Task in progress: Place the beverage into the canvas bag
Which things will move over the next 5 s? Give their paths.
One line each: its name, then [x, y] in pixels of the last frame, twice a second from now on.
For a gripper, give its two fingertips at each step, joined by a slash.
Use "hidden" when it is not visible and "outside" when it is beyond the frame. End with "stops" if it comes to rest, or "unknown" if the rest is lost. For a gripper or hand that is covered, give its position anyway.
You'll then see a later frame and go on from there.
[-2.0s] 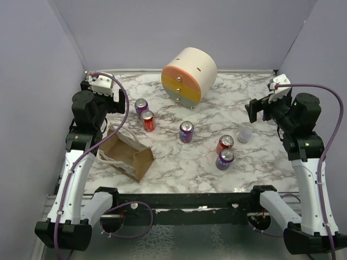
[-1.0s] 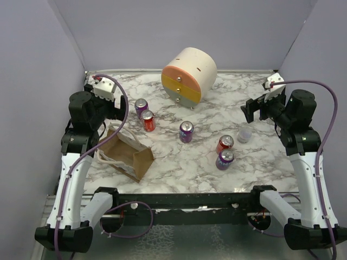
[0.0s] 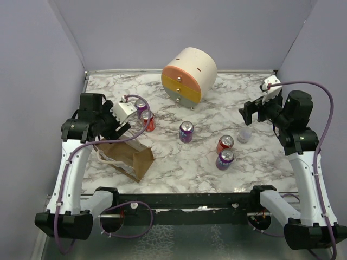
canvas bag: [125, 154] [125, 154] [157, 151] [162, 150] [162, 150] [159, 150] [154, 150] [154, 150] [154, 150] [155, 150] [158, 149]
red soda can: [224, 145] [224, 145] [224, 145] [224, 145] [224, 145] [224, 145] [224, 144] [223, 140] [219, 123] [208, 115] [196, 121]
robot's left gripper: [108, 119]/[119, 133] [131, 127]/[132, 130] [160, 124]/[160, 125] [159, 125]/[163, 130] [161, 129]/[162, 130] [154, 128]/[154, 129] [147, 128]/[151, 132] [142, 122]/[152, 132] [125, 124]/[139, 138] [119, 127]/[134, 136] [133, 134]/[144, 138]
robot's right gripper: [239, 109]/[260, 97] [234, 112]/[252, 99] [229, 118]/[244, 103] [225, 131]/[236, 117] [219, 145]/[228, 129] [220, 146]/[229, 134] [220, 145]/[228, 135] [220, 139]/[228, 129] [218, 123]/[226, 111] [208, 116]/[214, 102] [195, 124]/[198, 109]

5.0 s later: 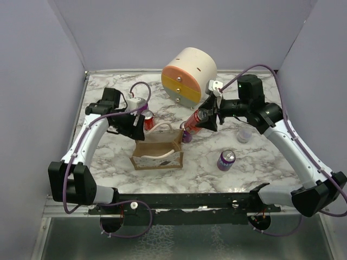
canvas bag: [158, 149] [169, 154] [169, 156] [170, 159] stops
red soda can: [196, 121] [179, 134] [170, 142] [164, 142] [165, 150] [165, 155] [163, 153] hidden hidden hidden hidden
robot's left gripper: [134, 134]/[144, 139] [146, 139]/[154, 143] [148, 140]/[150, 142] [151, 141]/[151, 142] [153, 142]/[153, 142] stops
robot's right gripper: [195, 124]/[198, 109] [177, 139]/[175, 124] [169, 149]/[165, 134] [164, 148]/[161, 132] [167, 157]/[162, 141] [167, 162]/[161, 147] [164, 159]/[159, 145] [160, 156]/[158, 142] [161, 160]/[159, 146] [160, 159]/[158, 145] [159, 158]/[158, 144]

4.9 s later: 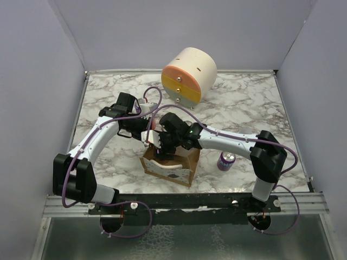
purple soda can: [226, 160] [226, 160] [226, 160] [226, 160] [226, 160] [226, 160] [226, 160] [226, 160] [226, 159] [224, 157] [217, 135]
robot's left gripper: [155, 142]/[155, 142] [154, 142]/[154, 142] [154, 142]/[154, 142] [154, 142]/[156, 143] [152, 141]/[157, 144] [152, 138]/[158, 143] [151, 137]/[158, 143] stops
robot's right gripper: [159, 158]/[158, 144] [160, 159]/[158, 142] [161, 159]/[158, 142] [162, 159]/[158, 141] [169, 155]/[165, 135] [204, 145]/[205, 126] [220, 161]/[224, 142] [226, 164]/[231, 147] [227, 162]/[230, 149] [225, 161]/[228, 149] [219, 136]/[223, 122]

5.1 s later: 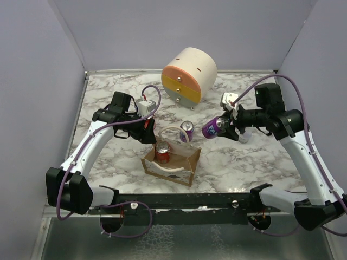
purple soda can: [215, 127] [194, 138] [179, 149] [172, 158] [169, 163] [166, 162] [168, 161] [173, 159] [175, 155] [175, 155] hidden
robot's left gripper: [149, 136]/[156, 142] [149, 136]/[156, 142] [148, 140]/[155, 146] [149, 141]/[155, 145] [152, 142]/[154, 144] [153, 143]/[154, 144] stops
robot's right gripper: [217, 133]/[221, 118] [197, 144]/[194, 128] [180, 155]/[175, 140] [175, 164]/[169, 150] [172, 170]/[165, 157] [168, 168]/[162, 155] [170, 170]/[164, 157] [177, 164]/[173, 150] [177, 160]/[175, 146] stops

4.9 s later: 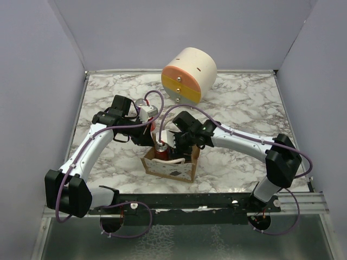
purple soda can: hidden hidden hidden hidden [186, 132] [186, 132] [186, 132] [186, 132] [186, 132] [187, 128] [192, 116]
robot's left gripper: [154, 144]/[155, 144] [154, 144]/[154, 144] [154, 144]/[154, 145] [154, 144]/[154, 145] [153, 142]/[155, 144] [149, 128]/[154, 133] [142, 116]/[151, 123] [139, 116]/[150, 123] [139, 118]/[150, 125] [138, 117]/[149, 126] [138, 122]/[147, 133]
robot's right gripper: [177, 159]/[176, 145] [177, 159]/[176, 144] [176, 158]/[175, 140] [176, 156]/[174, 137] [185, 157]/[180, 137] [205, 137]/[206, 118] [195, 122]/[203, 108] [183, 133]/[190, 118] [183, 134]/[188, 122] [184, 132]/[188, 122] [189, 117]/[195, 104]

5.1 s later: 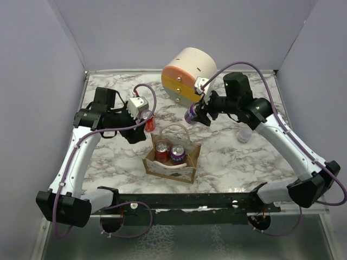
purple soda can: [194, 113] [191, 131] [184, 142] [181, 149] [179, 150] [174, 151] [169, 155] [167, 158] [166, 159] hidden hidden
robot's left gripper: [138, 126]/[146, 138] [141, 139]/[146, 152] [147, 143]/[149, 158] [156, 153]/[154, 168] [165, 160]/[162, 170] [165, 167]/[163, 170] [162, 171]/[161, 173] [161, 170]/[160, 171] stops
robot's right gripper: [192, 118]/[197, 104] [194, 137]/[192, 120] [188, 146]/[183, 130] [183, 153]/[178, 139] [182, 153]/[177, 139] [175, 157]/[169, 143] [170, 163]/[164, 149] [167, 167]/[162, 153] [166, 169]/[162, 156] [165, 172]/[160, 159] [165, 173]/[160, 160]

